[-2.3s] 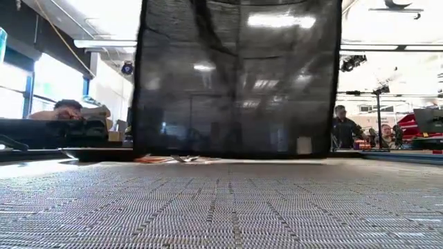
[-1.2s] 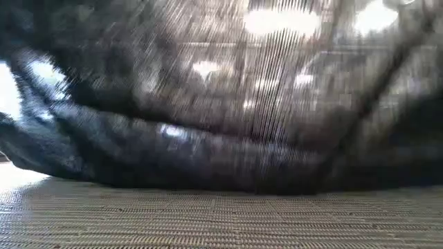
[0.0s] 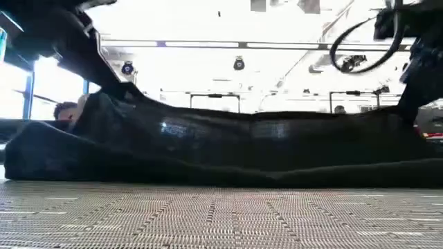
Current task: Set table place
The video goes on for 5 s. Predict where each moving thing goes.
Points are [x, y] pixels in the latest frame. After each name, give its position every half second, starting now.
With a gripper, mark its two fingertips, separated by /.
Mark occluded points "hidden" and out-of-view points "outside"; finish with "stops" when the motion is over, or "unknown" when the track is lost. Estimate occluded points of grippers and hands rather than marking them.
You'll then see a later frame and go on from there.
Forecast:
black cloth napkin: [223, 149] [225, 153] [226, 158] [228, 165] stops
left gripper: [123, 97]/[128, 94] [124, 112]/[129, 110] [128, 121]/[132, 118] [133, 122]/[139, 118] [122, 122]/[133, 118] [126, 130]/[134, 127] [124, 139]/[129, 137] [129, 136]/[134, 133] [130, 141]/[135, 139] [127, 147]/[132, 146] [113, 152]/[119, 152]
right gripper: [401, 120]/[407, 122] [387, 136]/[393, 139] [373, 140]/[380, 143] [373, 129]/[395, 135] [364, 93]/[373, 97] [361, 124]/[366, 126] [362, 154]/[367, 155] [364, 154]/[369, 155] [361, 154]/[366, 155] stops

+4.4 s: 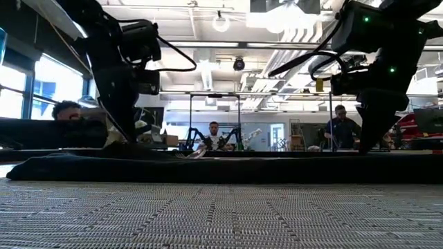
black cloth napkin: [228, 167] [228, 169] [228, 168] [228, 168] [248, 166] stops
grey woven placemat: [223, 202] [223, 202] [223, 201] [223, 201] [226, 194] stops
left gripper: [131, 145]/[136, 144] [111, 156]/[116, 155] [124, 140]/[128, 138] [119, 152]/[124, 151] [101, 156]/[107, 155] [134, 131]/[138, 129] [145, 126]/[150, 124] [139, 143]/[149, 141] [133, 161]/[148, 159] [132, 165]/[146, 163] [132, 165]/[145, 163]
right gripper: [359, 154]/[364, 155] [359, 154]/[363, 155] [359, 153]/[363, 154] [352, 152]/[356, 154] [355, 155]/[361, 156] [336, 128]/[341, 129] [332, 124]/[337, 126] [350, 132]/[359, 133] [367, 141]/[381, 140] [369, 143]/[385, 143] [368, 144]/[384, 145]

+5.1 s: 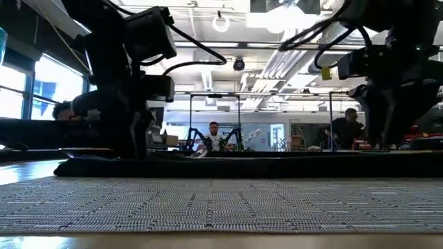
black cloth napkin: [251, 166] [251, 166] [251, 166] [252, 165] [252, 159] [247, 137] [243, 120] [239, 104] [249, 112] [263, 165] [263, 165]
left gripper: [132, 165]/[145, 163] [132, 165]/[146, 163] [132, 165]/[146, 163] [135, 164]/[145, 162] [130, 152]/[137, 150] [133, 108]/[139, 106] [123, 74]/[130, 72] [109, 44]/[118, 43] outside [120, 132]/[126, 130] [158, 105]/[163, 101]
right gripper: [370, 147]/[386, 148] [372, 156]/[392, 156] [376, 160]/[395, 160] [381, 160]/[392, 160] [378, 145]/[385, 145] [370, 111]/[377, 112] [393, 88]/[400, 89] [422, 68]/[431, 71] [431, 82]/[439, 85] [422, 138]/[430, 140] [404, 101]/[410, 103]

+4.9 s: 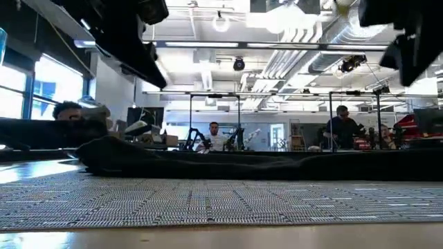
black cloth napkin: [263, 165] [264, 166] [263, 166] [262, 166] [259, 166] [260, 166] [281, 163] [311, 156] [298, 147] [277, 145] [269, 144]
grey woven placemat: [227, 192] [227, 192] [225, 191] [223, 190] [221, 190] [220, 190] [228, 190] [239, 192] stops
left gripper: [161, 89]/[166, 85] [144, 170]/[152, 167] [154, 152]/[160, 148] [163, 133]/[168, 130] [167, 134]/[172, 129] [170, 132]/[175, 128] [174, 129]/[178, 124] [182, 122]/[187, 118] [182, 122]/[187, 118] [174, 116]/[179, 111] [163, 100]/[168, 96]
right gripper: [404, 84]/[409, 86] [407, 166]/[415, 169] [422, 159]/[429, 162] [437, 152]/[442, 156] outside outside outside [415, 101]/[424, 105] [320, 80]/[327, 86] [271, 86]/[278, 92] [254, 83]/[261, 89]

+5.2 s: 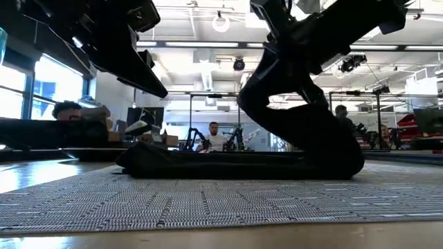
black cloth napkin: [267, 144] [256, 144] [240, 146] [226, 151] [223, 156] [223, 160] [225, 162] [212, 162] [209, 162] [206, 163] [201, 163]
grey woven placemat: [239, 192] [239, 192] [239, 192] [239, 192] [239, 192] [239, 192] [240, 192] [232, 192] [230, 192] [229, 191] [227, 190]
left gripper: [163, 98]/[167, 93] [163, 98]/[167, 93] [163, 98]/[167, 93] [158, 103]/[163, 98] [159, 99]/[164, 94] [163, 93]/[168, 89] [151, 148]/[158, 145] [151, 132]/[157, 129] [176, 139]/[181, 136] [152, 159]/[161, 156] [206, 146]/[213, 142]
right gripper: [248, 81]/[255, 86] [227, 77]/[234, 83] [194, 84]/[201, 90] [175, 96]/[181, 102] [178, 87]/[187, 101] [186, 73]/[198, 98] [234, 138]/[241, 146] [259, 124]/[265, 127] [278, 150]/[284, 153] [305, 160]/[311, 163] [326, 163]/[332, 167]

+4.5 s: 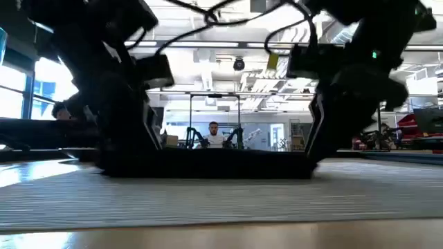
black cloth napkin: [206, 163] [201, 163] [195, 163] [191, 162] [189, 160] [188, 158] [188, 158] [186, 159] [165, 161] [159, 161] [158, 161]
grey woven placemat: [229, 191] [227, 190] [224, 190] [223, 190] [223, 191] [223, 191] [223, 191] [223, 191] [217, 198] [216, 200] [215, 201]
left gripper: [152, 159]/[161, 156] [206, 146]/[213, 142] [260, 133]/[266, 128] [280, 136]/[286, 132] [278, 151]/[284, 148] [263, 141]/[276, 141] [246, 138]/[256, 139] [217, 149]/[229, 148] [193, 153]/[203, 152] [208, 157]/[218, 157] [230, 163]/[240, 163]
right gripper: [305, 160]/[311, 163] [326, 163]/[332, 167] [347, 166]/[353, 171] [357, 168]/[365, 174] [359, 168]/[370, 175] [359, 169]/[371, 175] [359, 169]/[370, 174] [359, 169]/[370, 174] [358, 168]/[369, 174] [353, 167]/[364, 174] [347, 167]/[359, 174]

